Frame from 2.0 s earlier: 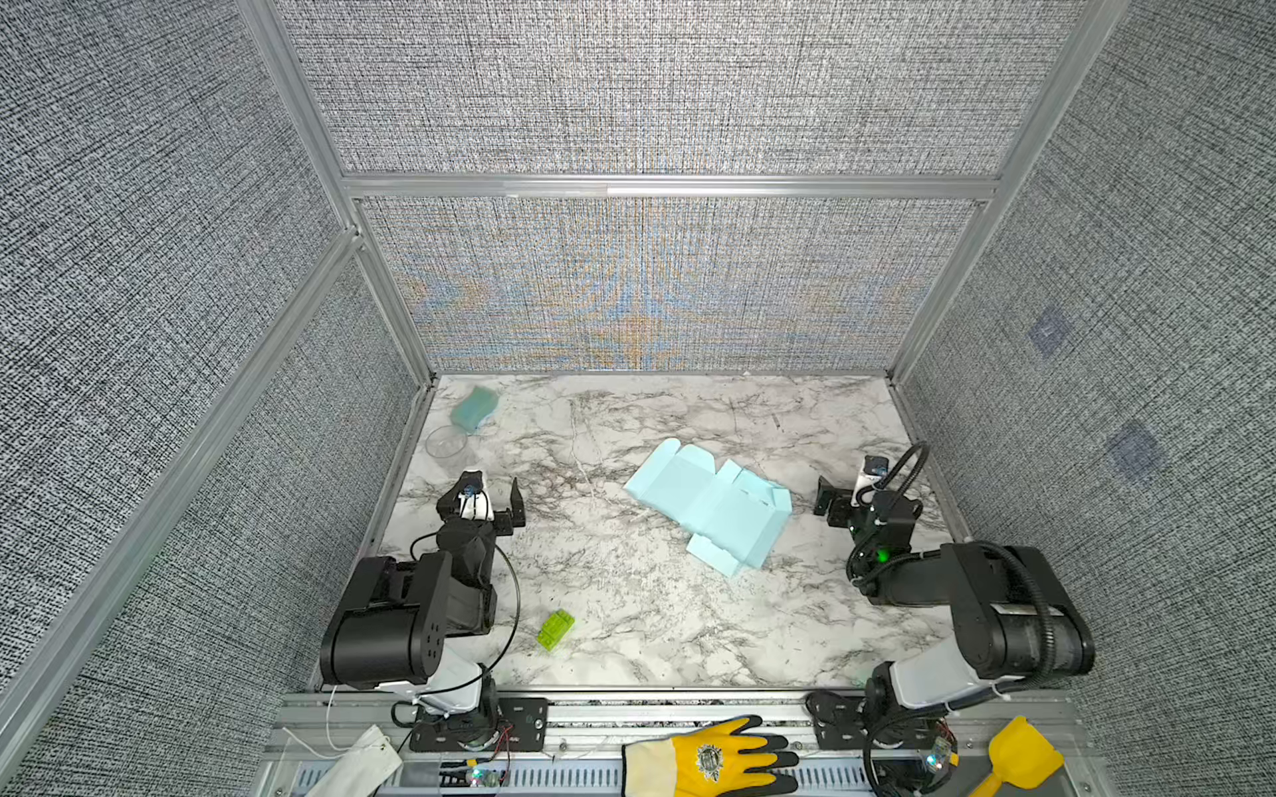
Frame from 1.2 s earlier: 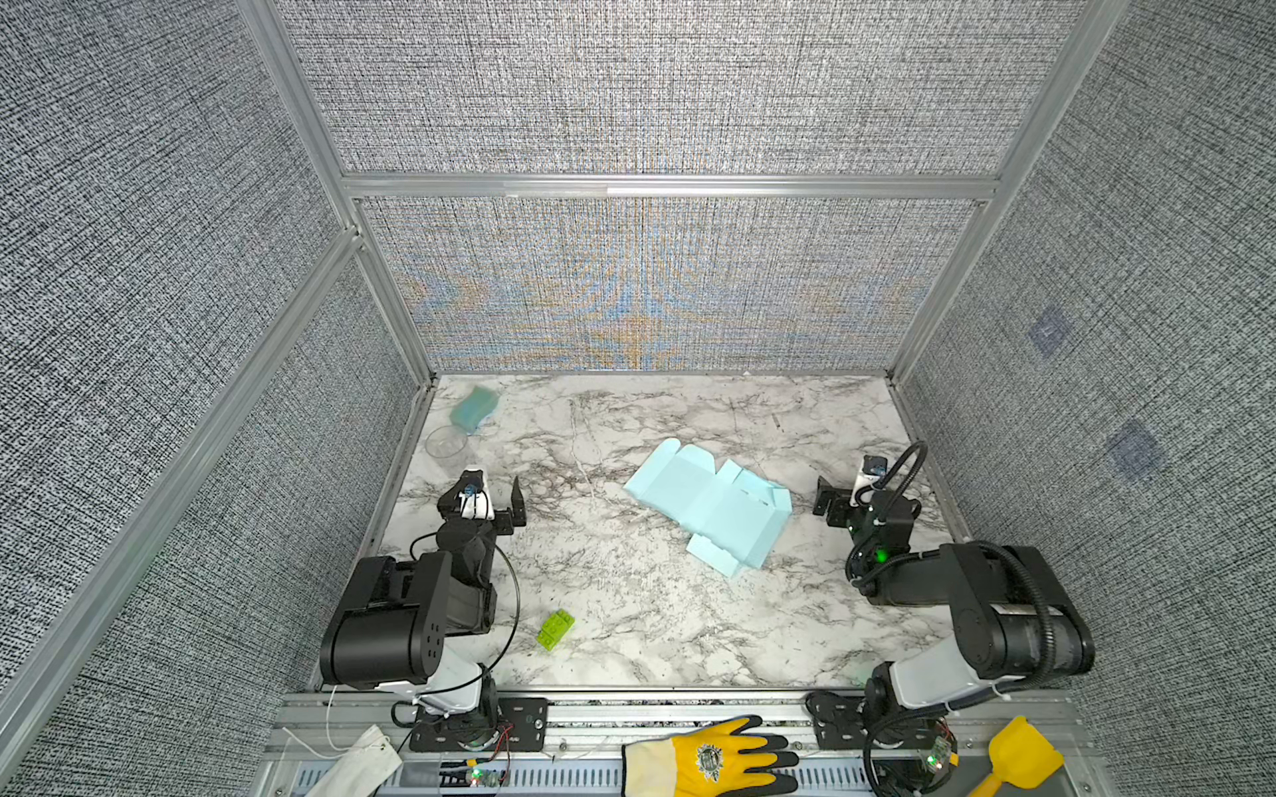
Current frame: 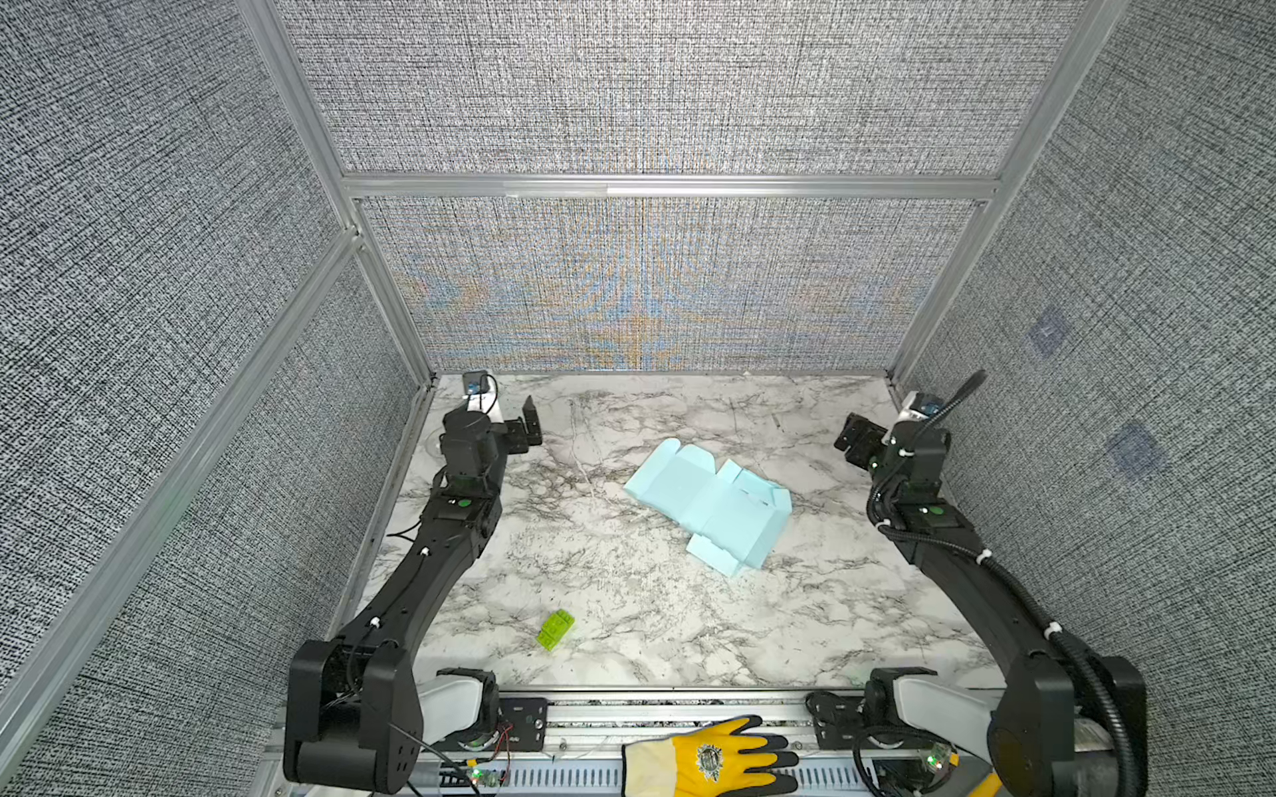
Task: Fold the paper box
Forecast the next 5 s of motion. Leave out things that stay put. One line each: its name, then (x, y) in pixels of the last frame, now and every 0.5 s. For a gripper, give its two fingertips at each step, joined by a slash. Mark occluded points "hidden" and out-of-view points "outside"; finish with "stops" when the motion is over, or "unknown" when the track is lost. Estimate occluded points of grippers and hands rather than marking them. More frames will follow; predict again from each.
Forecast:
light blue paper box: (712, 504) (712, 504) (712, 504) (711, 503) (702, 487) (711, 466) (700, 468) (696, 466) (696, 468) (694, 468) (689, 458)
robot's left gripper: (474, 403)/(528, 399) (581, 424)/(625, 448) (606, 434)/(646, 465) (618, 434)/(657, 465) (641, 407)/(679, 444) (676, 390)/(700, 439) (700, 384)/(716, 422) (707, 389)/(716, 409) (696, 387)/(715, 427) (711, 397)/(718, 413) (714, 395)/(714, 396)
robot's right gripper: (849, 417)/(894, 438) (791, 501)/(820, 522) (775, 534)/(794, 551) (764, 525)/(768, 529) (766, 494)/(767, 495) (768, 464)/(768, 464) (756, 464)/(756, 464) (753, 460)/(753, 460) stops

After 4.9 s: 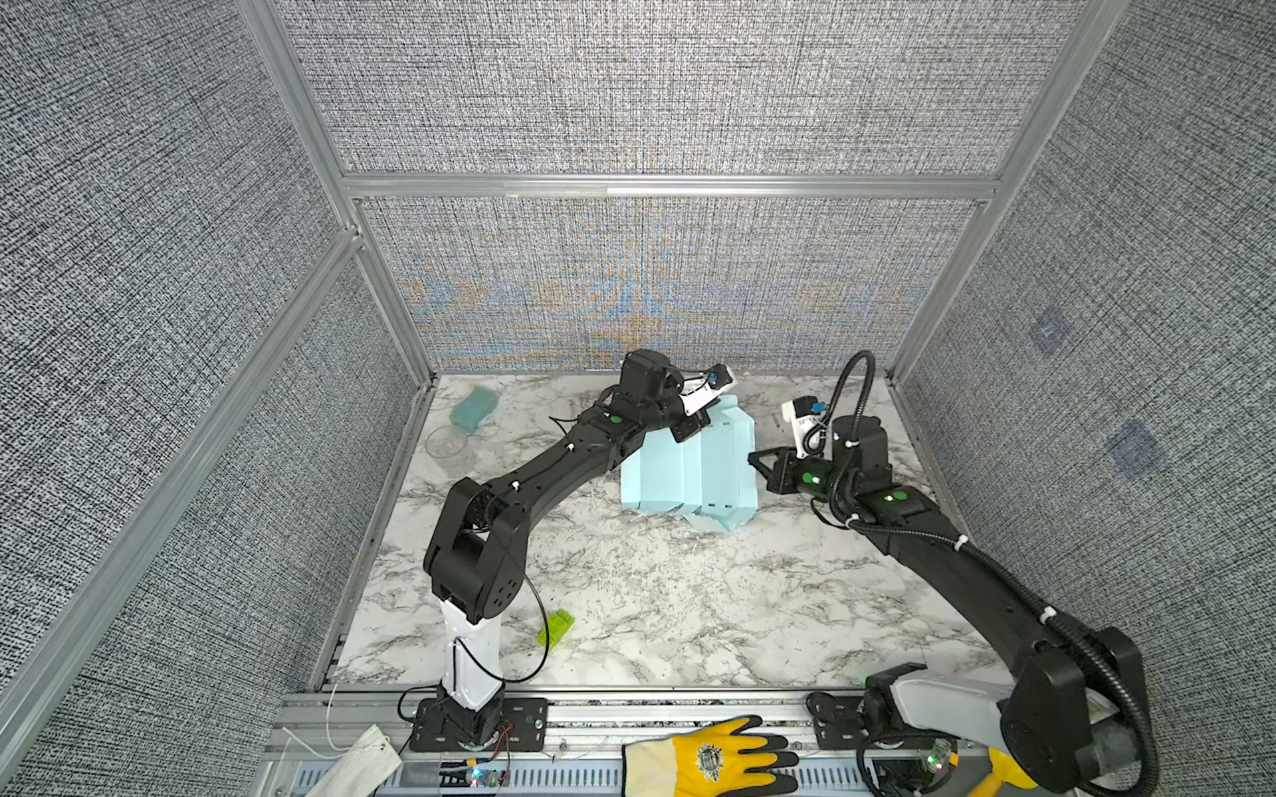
light blue paper box: (690, 464) (686, 432) (696, 451) (706, 470) (707, 483) (703, 489) stops
robot's left gripper: (716, 398)/(716, 398) (683, 360)/(684, 361) (670, 377)/(670, 377) (648, 421)/(649, 421) (641, 452)/(642, 452) stops
robot's right gripper: (749, 457)/(750, 457) (749, 427)/(767, 428) (773, 413)/(796, 419) (761, 408)/(778, 410) (746, 431)/(760, 430) (744, 441)/(755, 440) (753, 440)/(763, 439) (741, 436)/(750, 435) (734, 437)/(735, 437) (745, 436)/(764, 437) (736, 440)/(746, 439)

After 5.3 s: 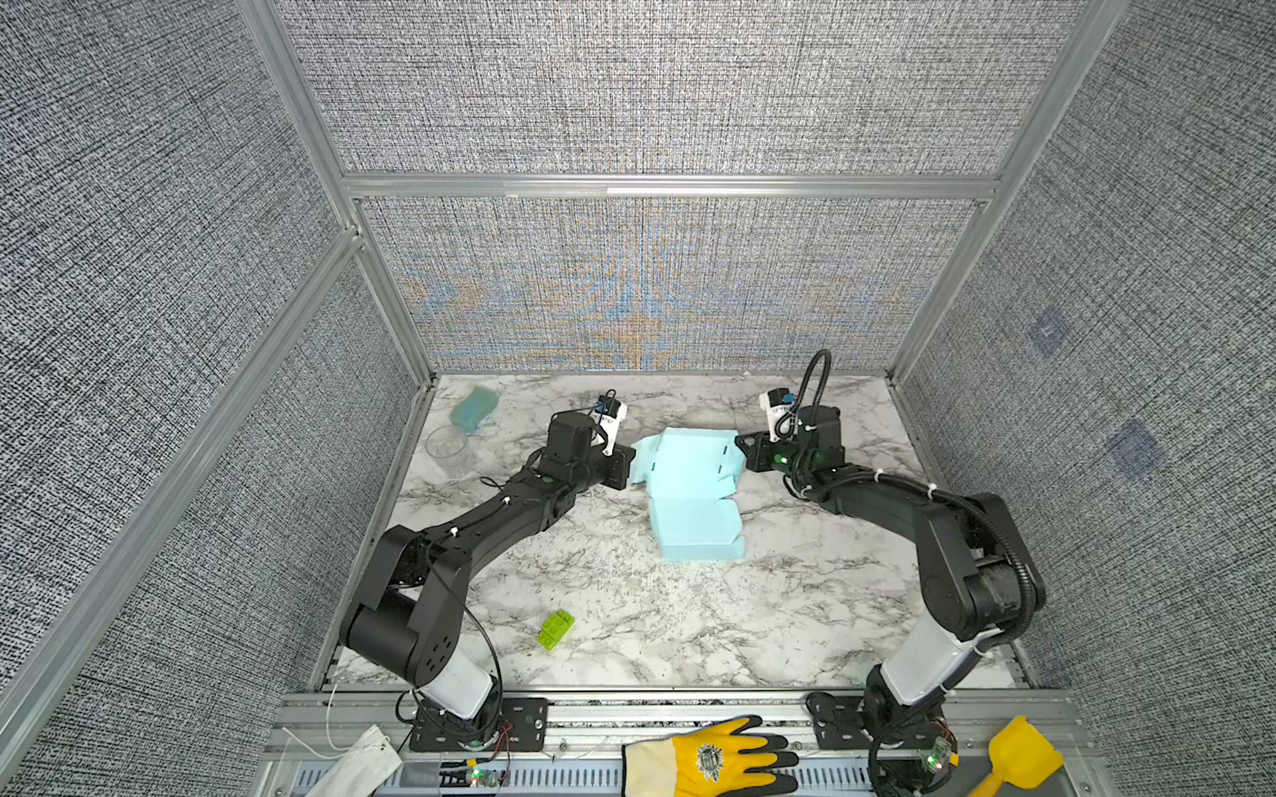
light blue paper box: (692, 490) (693, 493) (700, 497) (702, 499) (703, 501) (706, 507) (713, 527) (713, 523) (719, 529) stops
robot's left gripper: (634, 452)/(634, 453) (623, 443)/(640, 448) (637, 430)/(654, 439) (672, 452)/(676, 455) (671, 447)/(675, 449) (623, 457)/(630, 458) (604, 471)/(612, 471) (623, 504)/(633, 505) (645, 513)/(654, 516) stops
robot's right gripper: (736, 439)/(737, 439) (735, 437)/(736, 437) (741, 437)/(741, 437) (741, 436)/(742, 436) (741, 436)/(742, 436) (737, 450)/(738, 450) (732, 462)/(733, 462) (730, 452)/(730, 452) (732, 461)/(733, 461) stops

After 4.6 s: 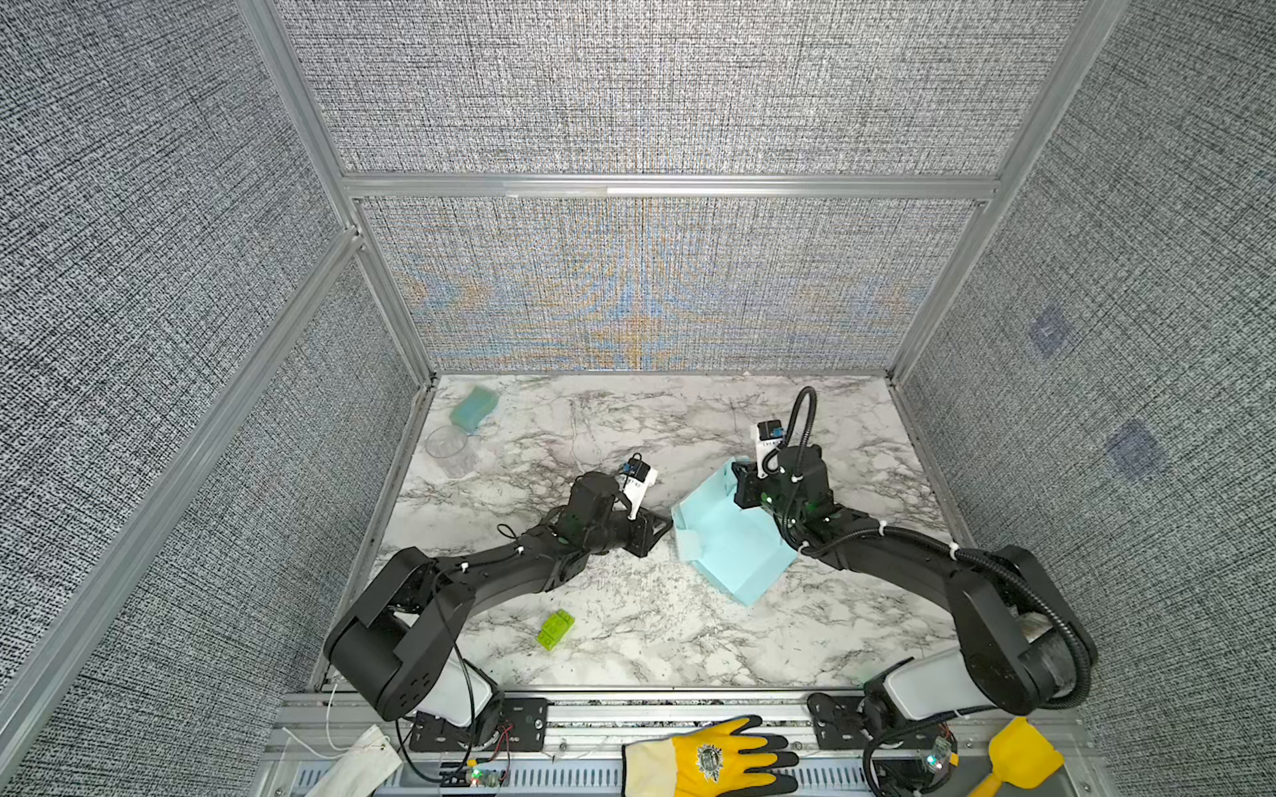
light blue paper box: (732, 532) (724, 523) (719, 519) (718, 521) (720, 523) (730, 526) (725, 517) (711, 504) stops
robot's left gripper: (662, 519)/(671, 524) (647, 500)/(657, 503) (652, 468)/(668, 475) (673, 477)/(687, 487) (672, 479)/(680, 485) (683, 483)/(684, 484) (668, 479)/(669, 480) (664, 464)/(665, 465) stops
robot's right gripper: (733, 466)/(734, 465) (729, 464)/(729, 464) (719, 456)/(720, 456) (719, 455)/(720, 455) (722, 455)/(723, 455) (725, 457)/(726, 457) (733, 445)/(752, 443) (744, 452)/(761, 452) (736, 455)/(751, 455) (728, 456)/(741, 453) (719, 447)/(732, 440)

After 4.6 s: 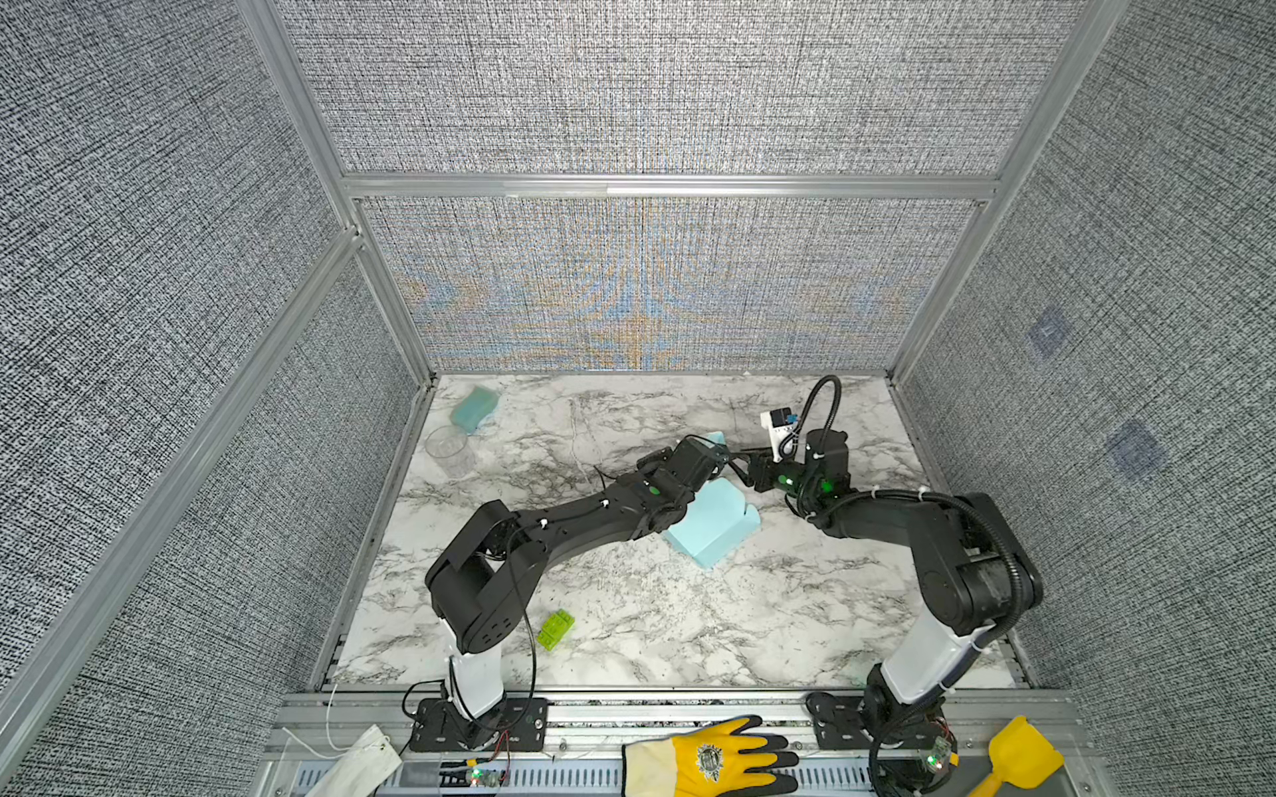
light blue paper box: (704, 504) (704, 506) (705, 508) (706, 510) (706, 512) (690, 516) (693, 516) (692, 521) (673, 511) (673, 513) (684, 523)
robot's left gripper: (664, 462)/(665, 463) (662, 464)/(663, 465) (660, 465)/(661, 466) (660, 466)/(661, 467) (656, 468)/(656, 469) (652, 459)/(656, 467) (659, 459)/(660, 460) (657, 461)/(657, 462) (639, 452)/(640, 453) (638, 458)/(639, 459) (648, 474)/(649, 475)
robot's right gripper: (726, 456)/(740, 453) (719, 446)/(732, 439) (717, 458)/(731, 452) (711, 464)/(722, 461) (720, 455)/(720, 454) (721, 464)/(721, 463) (723, 463)/(724, 463) (718, 471)/(718, 471) (704, 463)/(705, 463) (705, 466)/(705, 465) (708, 477)/(708, 477)

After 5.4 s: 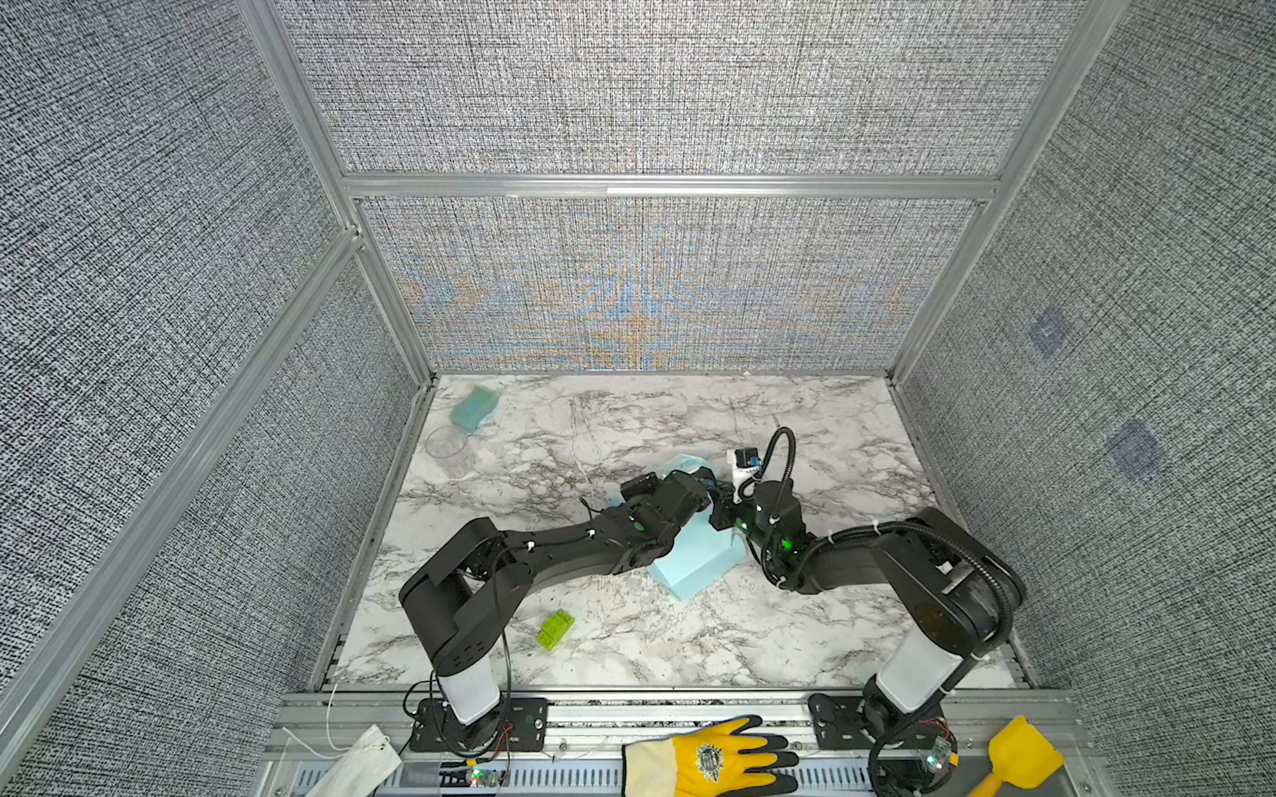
robot's right gripper: (706, 483)/(707, 483) (695, 487)/(705, 484) (721, 478)/(734, 473) (720, 467)/(732, 465) (698, 480)/(709, 477) (687, 485)/(696, 480) (689, 484)/(699, 478) (700, 486)/(711, 480) (709, 484)/(720, 479) (702, 490)/(711, 486) (692, 491)/(700, 486)

